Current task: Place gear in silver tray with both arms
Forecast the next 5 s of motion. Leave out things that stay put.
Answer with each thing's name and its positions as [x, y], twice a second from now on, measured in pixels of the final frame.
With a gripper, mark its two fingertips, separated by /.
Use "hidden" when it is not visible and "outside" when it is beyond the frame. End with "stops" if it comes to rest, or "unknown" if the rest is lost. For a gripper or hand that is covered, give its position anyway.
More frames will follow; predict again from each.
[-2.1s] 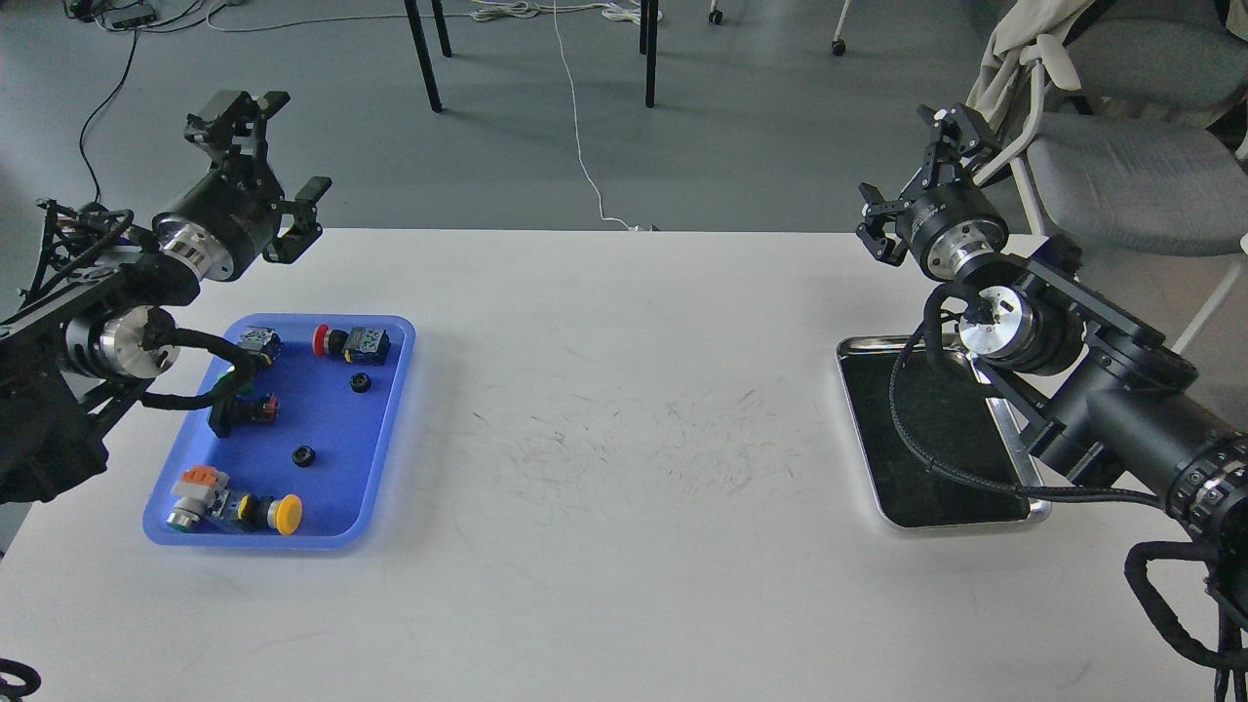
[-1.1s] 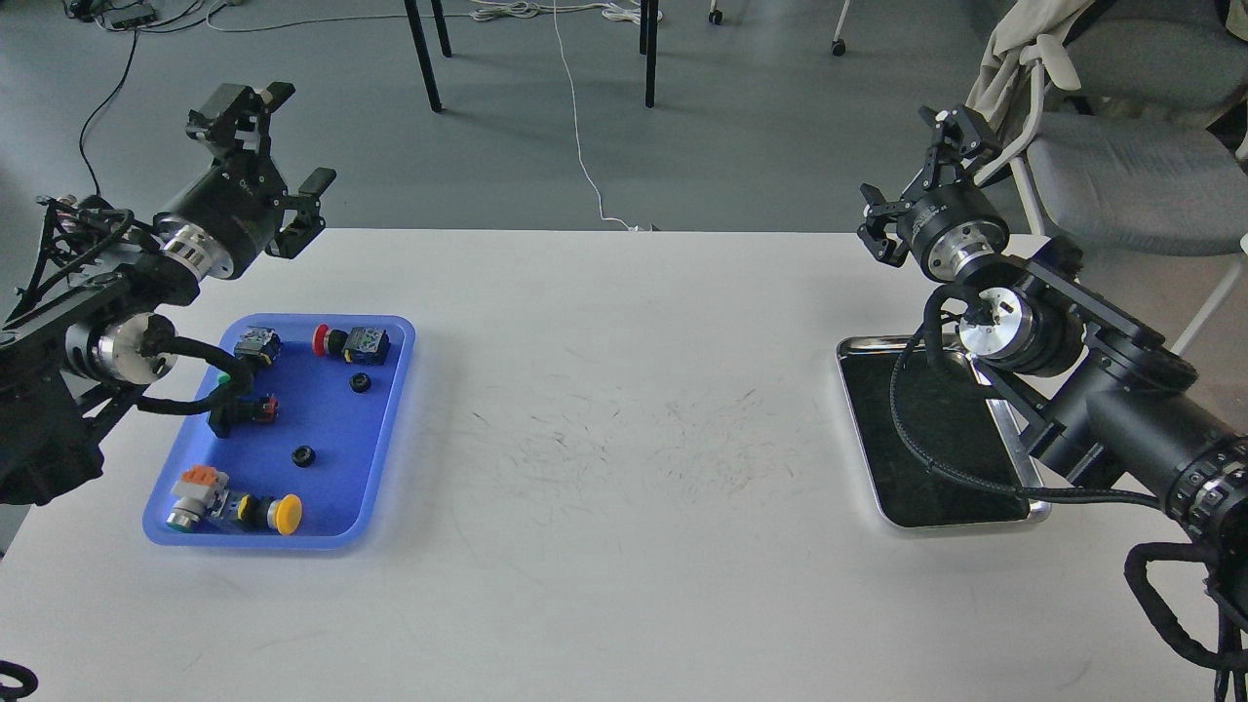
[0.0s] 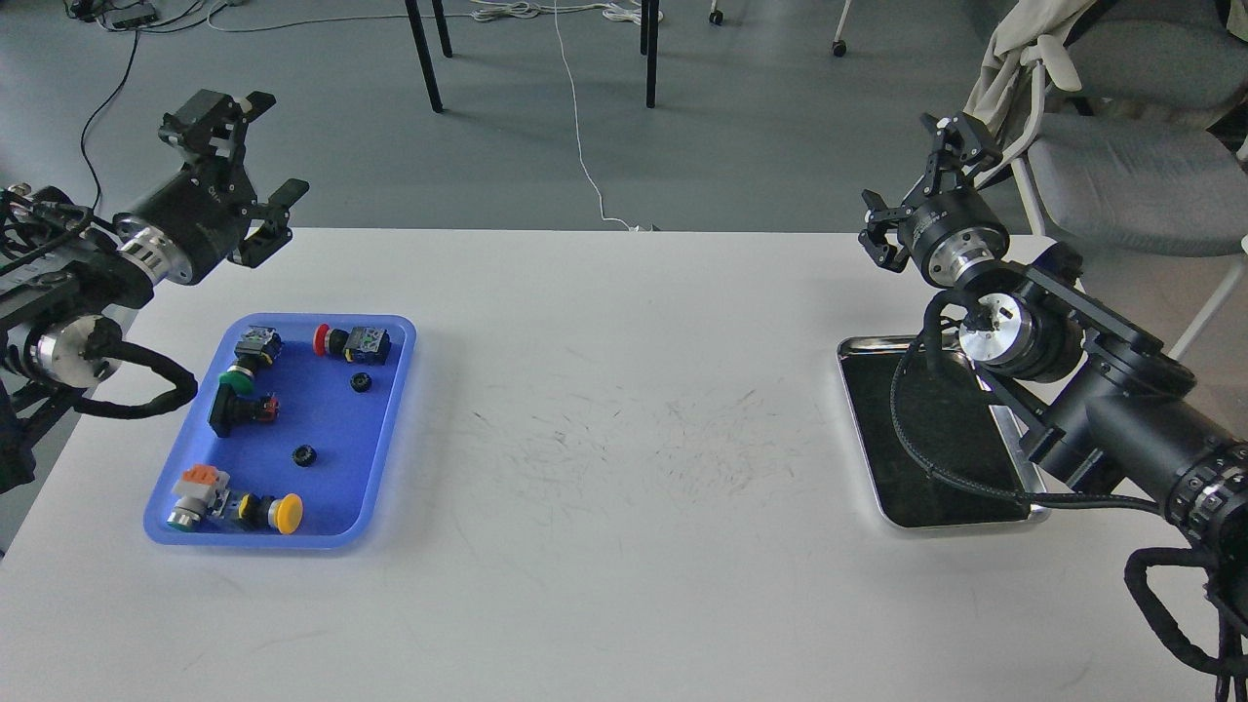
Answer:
small black gear 1: [361, 382] [361, 382] [361, 382] [361, 382] [361, 382] [361, 382] [361, 382] [361, 382] [360, 384] [359, 386] [327, 377]
robot's left gripper: [261, 101]/[297, 181] [338, 168]/[318, 228] [382, 227]/[334, 244] [404, 331]/[353, 306] [367, 359]/[322, 329] [379, 378]/[337, 351] [390, 388]/[348, 362] [386, 393]/[348, 369] [378, 399]/[357, 385] [356, 399]/[351, 395] [319, 389]/[315, 386]

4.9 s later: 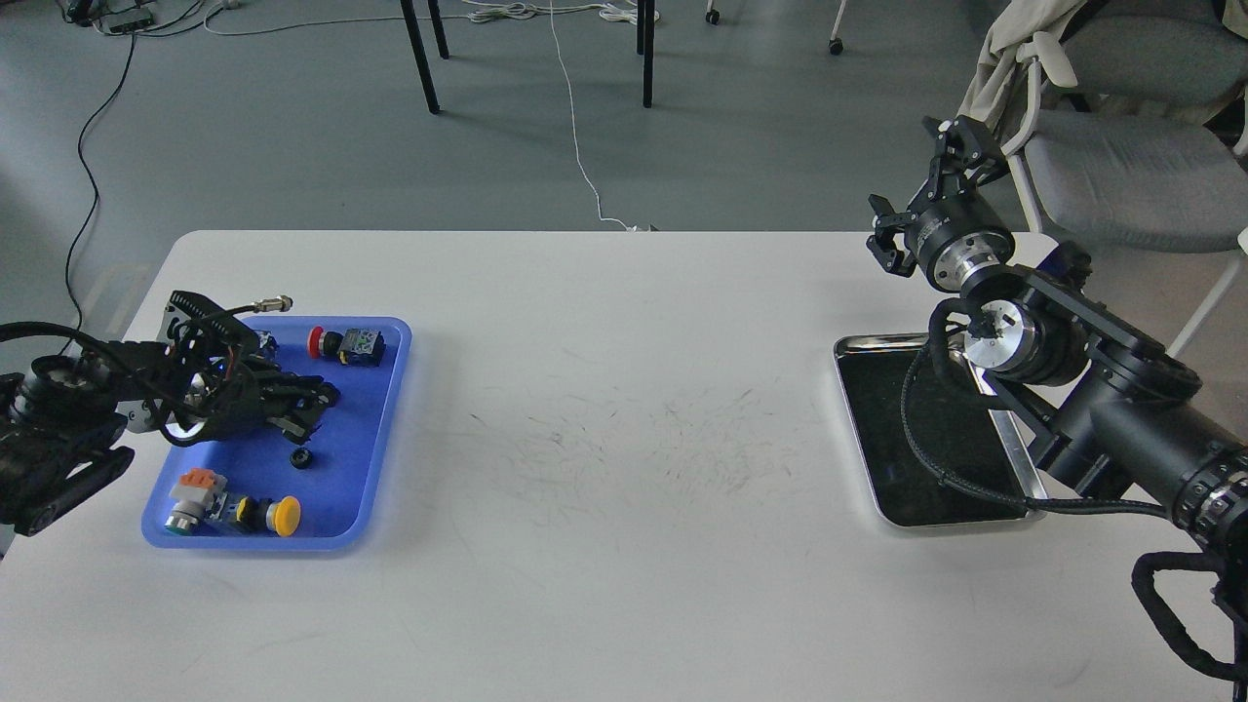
small black gear 1: [328, 394] [323, 297] [416, 292] [561, 345] [706, 398] [727, 414] [722, 430] [738, 448] [759, 453] [749, 476] [749, 480]
robot's left gripper: [327, 398]/[322, 395] [310, 307]/[306, 304] [470, 279]/[466, 275] [658, 331]/[655, 326] [743, 409]/[740, 403] [727, 410]/[724, 405] [716, 434]/[713, 429] [737, 452]/[734, 446] [762, 453]/[757, 447] [752, 481]/[744, 469] [753, 487]/[740, 470]
robot's right gripper: [926, 121]/[875, 192] [924, 123]/[874, 194] [929, 112]/[879, 184] [951, 85]/[899, 160] [970, 51]/[918, 130] [964, 32]/[914, 113] [956, 34]/[909, 116] [952, 27]/[907, 110] [942, 23]/[900, 107] [940, 11]/[901, 96] [940, 10]/[902, 96]

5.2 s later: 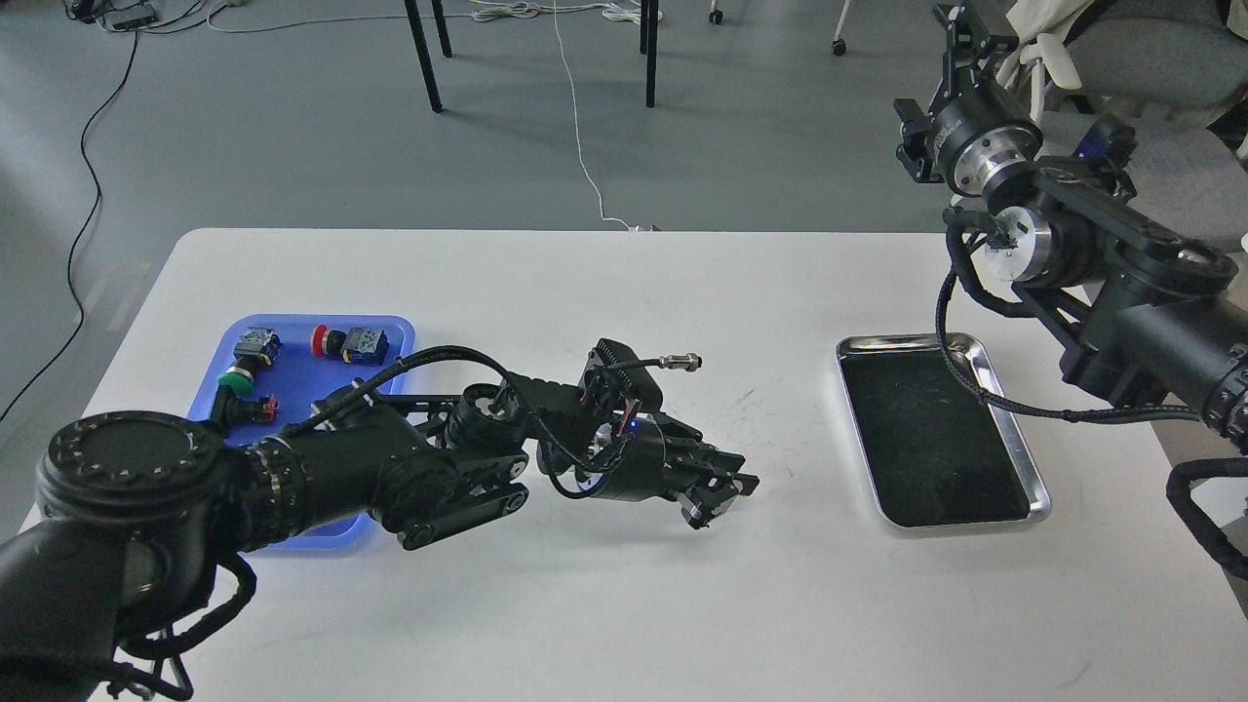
robot's left gripper: [754, 487]/[740, 467] [760, 469]/[739, 444] [793, 337]/[757, 319] [675, 207]/[624, 205] [455, 115]/[423, 157] [315, 94]/[310, 159] [273, 67]/[297, 143] [247, 59]/[285, 137] [237, 66]/[278, 143] [203, 81]/[253, 156] [177, 85]/[231, 159]
robot's right gripper: [939, 9]/[901, 95] [916, 27]/[886, 111] [870, 42]/[853, 126] [917, 16]/[896, 103] [869, 54]/[879, 127] [764, 178]/[812, 210] [738, 293]/[796, 276] [731, 397]/[774, 345] [764, 487]/[790, 425] [750, 513]/[769, 457] [745, 523]/[762, 472]

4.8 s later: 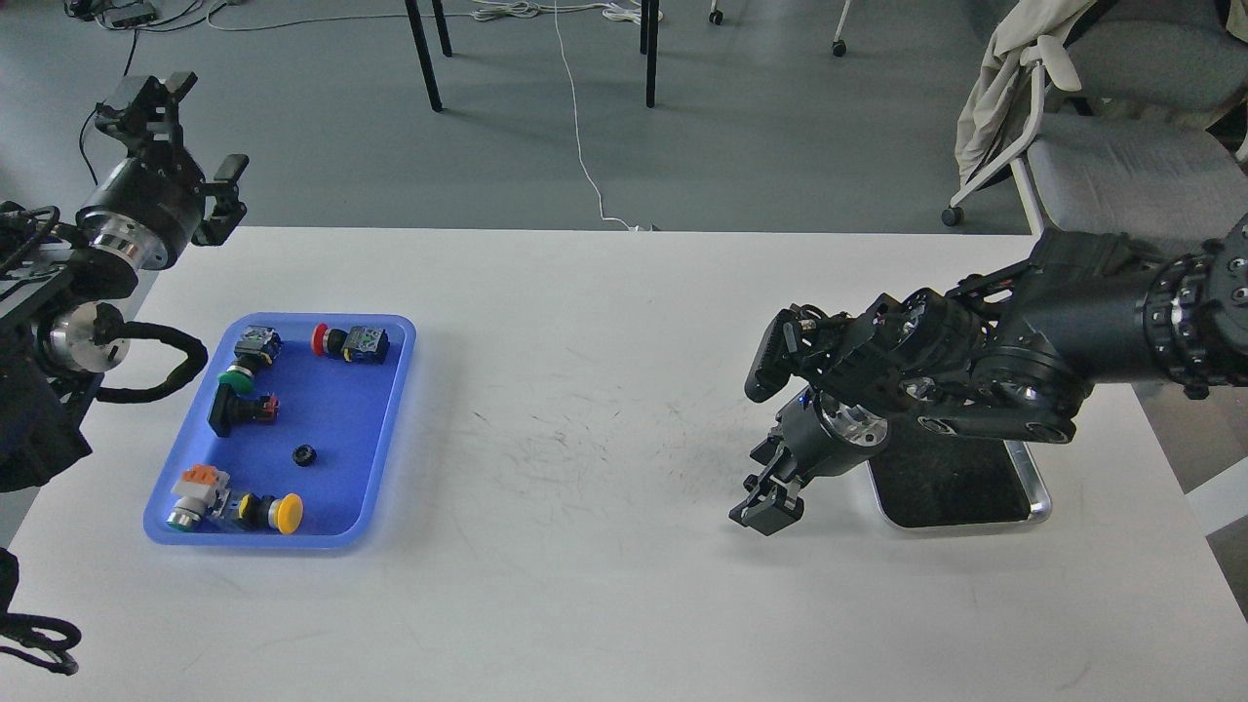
small black gear 1: [753, 484] [753, 484] [753, 483] [754, 482] [784, 422] [845, 360] [872, 346] [908, 341] [937, 336] [987, 333] [952, 355]
robot's left gripper: [181, 82]/[234, 156] [174, 89]/[228, 163] [171, 96]/[225, 170] [171, 97]/[224, 170] [175, 99]/[227, 172] [179, 101]/[236, 174] [231, 135]/[280, 206] [248, 137]/[298, 208] [248, 136]/[298, 207] [243, 140]/[293, 210] [235, 137]/[285, 208]
robot's right gripper: [742, 520]/[761, 465] [748, 514]/[762, 474] [744, 509]/[753, 484] [754, 493]/[754, 492] [776, 441]/[777, 440] [863, 355]/[864, 355] [885, 357]/[886, 357] [909, 341]/[910, 341] [933, 336]/[934, 336] [985, 333]/[985, 333] [950, 351]/[950, 352]

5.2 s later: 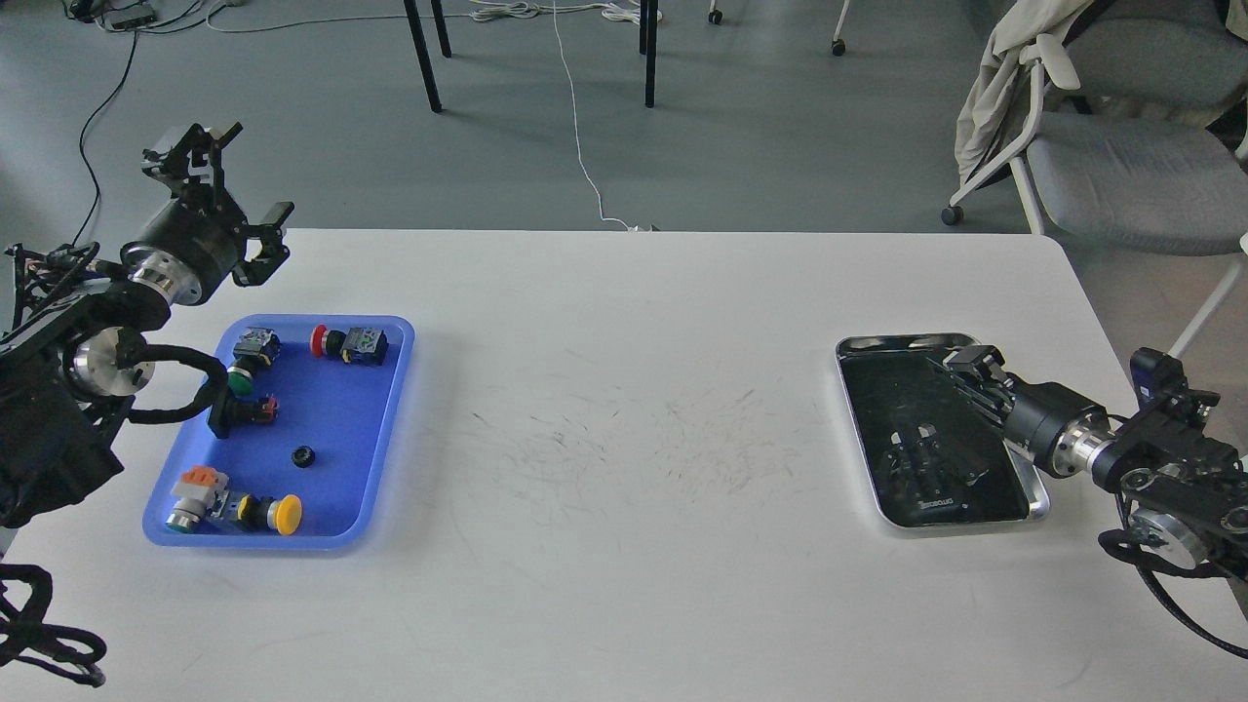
small black gear 1: [936, 365] [918, 375] [917, 379] [915, 390] [912, 409] [911, 423] stops
robot's left gripper: [228, 132]/[280, 203] [193, 120]/[250, 192] [185, 116]/[244, 188] [181, 115]/[240, 187] [177, 117]/[236, 189] [182, 150]/[237, 221] [176, 153]/[229, 225] [196, 108]/[252, 184] [223, 82]/[277, 163] [268, 127]/[280, 211] [298, 272]/[253, 308]
robot's right gripper: [931, 359]/[932, 360] [913, 374]/[915, 377] [916, 364]/[925, 380] [915, 352]/[930, 381] [909, 337]/[928, 373] [920, 327]/[946, 359] [898, 328]/[930, 354] [933, 191]/[947, 240] [1046, 70]/[1010, 146] [1058, 83]/[1005, 158] [1049, 90]/[998, 164]

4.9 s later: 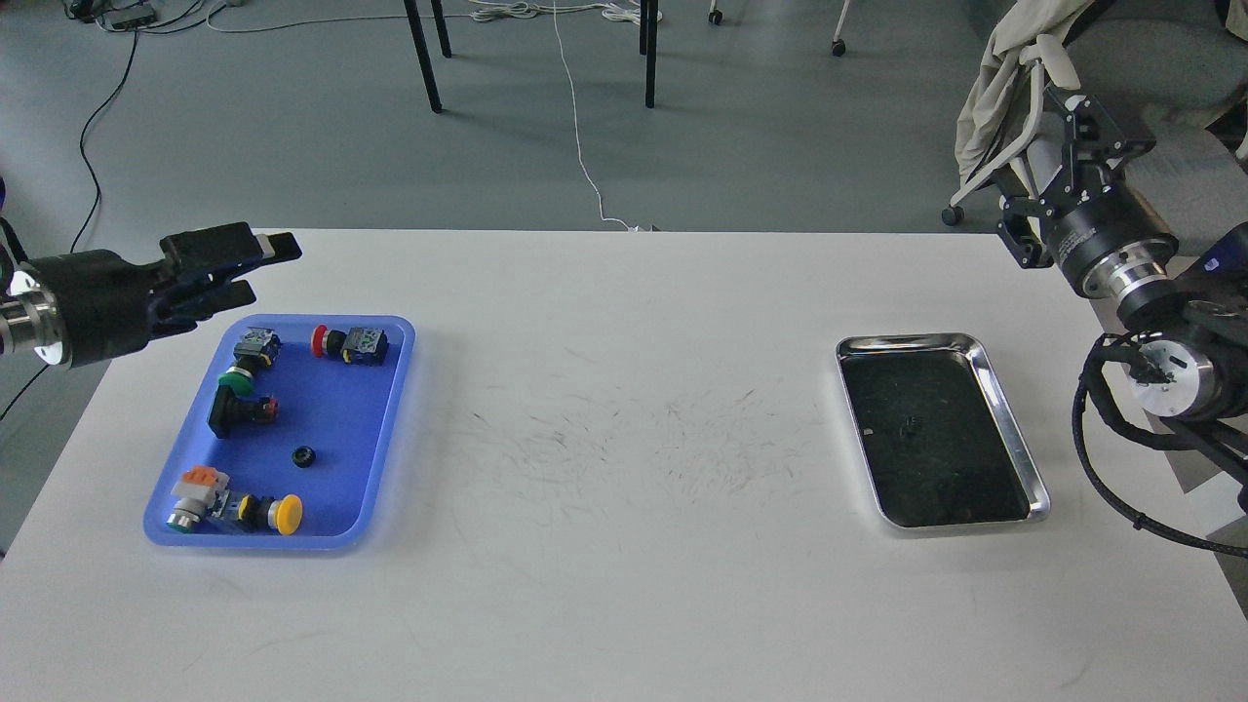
small black gear 2: [304, 456] [304, 456] [304, 456] [304, 456] [304, 456] [306, 457] [331, 440] [374, 404] [417, 369] [550, 388] [665, 423]
robot's left gripper: [288, 249]/[248, 294] [326, 354]/[274, 350] [343, 427]/[291, 398] [337, 445]/[290, 418] [326, 459]/[287, 437] [316, 465]/[290, 449] [312, 464]/[298, 454] [307, 454]/[300, 450] [398, 369]/[393, 362] [567, 391]/[563, 383] [719, 450]/[715, 442]
robot's right gripper: [1050, 90]/[999, 164] [1052, 88]/[1001, 163] [1057, 87]/[1006, 163] [1070, 90]/[1018, 165] [1067, 97]/[1016, 171] [1065, 101]/[1016, 175] [1061, 112]/[1013, 185] [1056, 125]/[1011, 197] [1059, 121]/[1012, 193] [1063, 120]/[1017, 193] [1073, 125]/[1027, 197]

